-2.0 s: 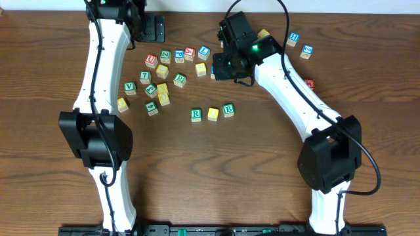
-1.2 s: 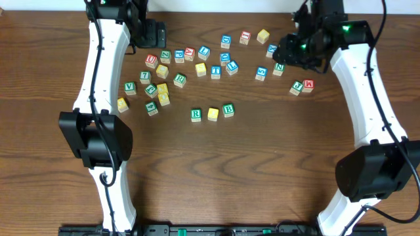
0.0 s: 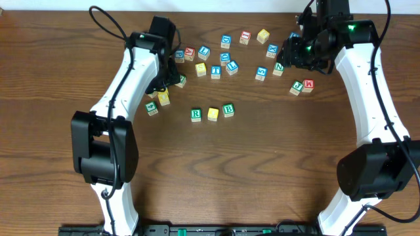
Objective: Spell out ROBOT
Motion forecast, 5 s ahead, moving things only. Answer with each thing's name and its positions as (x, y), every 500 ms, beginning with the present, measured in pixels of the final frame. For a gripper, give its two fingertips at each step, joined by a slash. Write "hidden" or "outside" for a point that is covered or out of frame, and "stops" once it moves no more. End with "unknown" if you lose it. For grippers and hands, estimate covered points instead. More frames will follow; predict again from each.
yellow O block: (164, 99) (164, 99) (166, 98) (167, 98) (168, 99) hidden hidden hidden hidden hidden (242, 109)
robot's left gripper: (152, 88)/(168, 82) (157, 95)/(172, 90) (158, 98)/(172, 93) (160, 98)/(170, 95) (163, 100)/(170, 97) (180, 85)/(188, 83) (247, 93)/(255, 93) (244, 101)/(252, 101) (238, 104)/(245, 104) (235, 107)/(247, 106) (227, 94)/(242, 94)
robot's right gripper: (279, 59)/(296, 61) (279, 60)/(297, 62) (278, 60)/(297, 62) (278, 60)/(299, 62) (278, 60)/(300, 62) (282, 60)/(303, 62) (309, 56)/(331, 62) (313, 59)/(335, 65) stops

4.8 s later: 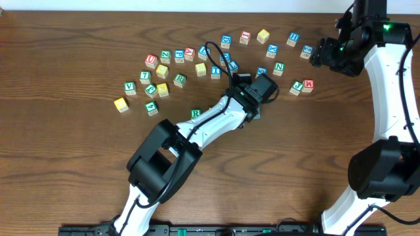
robot's left gripper: (233, 107)/(247, 106) (200, 56)/(216, 53) (198, 49)/(212, 48) (204, 64)/(221, 63) (205, 69)/(222, 68) (208, 72)/(221, 71) (211, 70)/(223, 70) (214, 71)/(221, 71) (212, 74)/(219, 74) (242, 96)/(250, 97) (257, 107)/(264, 107)
robot's right gripper: (312, 60)/(334, 67) (309, 60)/(332, 66) (301, 59)/(326, 64) (301, 59)/(326, 65) (301, 59)/(326, 65) (301, 59)/(326, 65) (301, 59)/(326, 65) (301, 59)/(327, 65) (302, 59)/(328, 65) (302, 59)/(328, 65) (304, 58)/(333, 65)

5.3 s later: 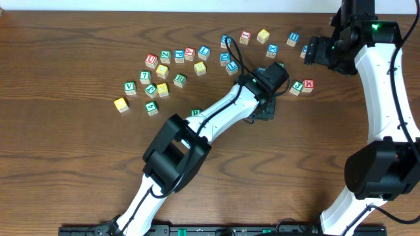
robot's left gripper: (255, 111)/(263, 111) (253, 108)/(261, 109) (252, 108)/(261, 109) (252, 108)/(264, 110) (248, 102)/(261, 104) (161, 78)/(167, 76) (129, 104)/(131, 103) (165, 118)/(166, 117) (170, 119)/(171, 119) (177, 117)/(178, 117) (181, 122)/(182, 121)
robot's right gripper: (307, 58)/(336, 65) (307, 58)/(336, 65) (307, 58)/(335, 65) (307, 58)/(336, 65) (306, 58)/(336, 66) (301, 64)/(325, 70) (282, 93)/(284, 93) (271, 110)/(271, 110) (267, 114)/(267, 114) (264, 116)/(264, 116) (263, 112)/(263, 112)

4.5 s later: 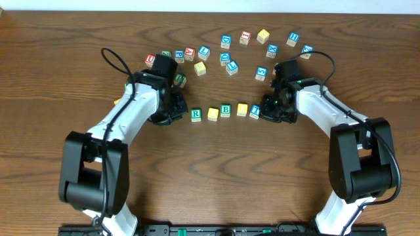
green R block: (196, 115) (196, 115) (196, 115) (196, 115) (198, 115) (203, 114) (205, 114) (209, 118) stops
yellow O block: (213, 114) (213, 114) (213, 114) (213, 114) (213, 114) (213, 114) (213, 116) (215, 125) (216, 125) (216, 125) hidden
yellow O block: (242, 109) (242, 109) (242, 109) (241, 109) (238, 109) (236, 109) (233, 110) (233, 114) (233, 114) (233, 114) hidden
blue T block: (255, 111) (255, 111) (251, 111) (250, 111) (248, 111) (245, 110) (242, 110) (242, 111) (242, 111) (242, 111) hidden
robot's left gripper: (177, 117)/(178, 117) (181, 122)/(182, 121) (183, 119)/(184, 118) (186, 117)/(187, 117) (190, 116)/(191, 115) (195, 113)/(196, 113) (196, 109)/(197, 109) (202, 112)/(203, 111) (202, 112)/(203, 112) (195, 111)/(195, 111) (176, 93)/(177, 92)
robot's right gripper: (264, 116)/(264, 116) (263, 112)/(263, 112) (258, 111)/(258, 111) (257, 108)/(257, 108) (254, 109)/(254, 109) (251, 107)/(251, 107) (248, 107)/(248, 107) (248, 107)/(248, 107) (248, 108)/(248, 108) (253, 103)/(254, 104) (234, 113)/(234, 113)

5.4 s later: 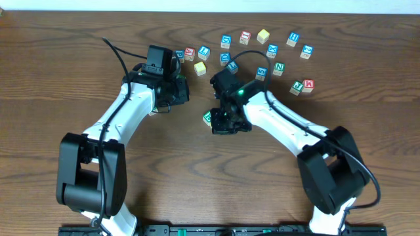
robot's left gripper: (184, 95)/(185, 95) (191, 97)/(192, 97) (198, 98)/(199, 98) (196, 99)/(197, 99) (197, 105)/(198, 105) (197, 107)/(198, 107) (197, 110)/(198, 110) (195, 114)/(196, 114) (197, 116)/(198, 115) stops
robot's right gripper: (220, 131)/(220, 131) (222, 130)/(222, 130) (218, 126)/(218, 126) (217, 125)/(217, 125) (218, 125)/(218, 125) (220, 126)/(220, 126) (217, 122)/(217, 122) (217, 119)/(217, 119) (218, 114)/(218, 114) (221, 109)/(221, 109) (258, 100)/(258, 100)

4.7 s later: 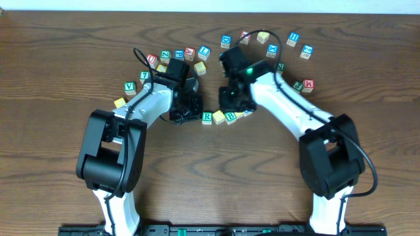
green R block: (207, 118) (207, 118) (210, 118) (212, 117) (213, 117) stops
robot's left gripper: (200, 117)/(201, 116) (200, 117)/(201, 116) (206, 117)/(207, 117) (205, 117)/(206, 117) (205, 115)/(206, 115) (205, 115)/(206, 115) (205, 115)/(206, 115) (208, 117)/(209, 117) (206, 115)/(207, 115) (203, 119)/(204, 118) (204, 118)/(205, 117)
robot's right gripper: (229, 108)/(229, 108) (264, 102)/(264, 102) (263, 107)/(263, 107) (258, 112)/(258, 112) (238, 123)/(238, 123) (231, 124)/(231, 124) (252, 105)/(252, 105) (263, 102)/(263, 102) (262, 100)/(262, 100) (262, 102)/(262, 102) (259, 106)/(259, 106)

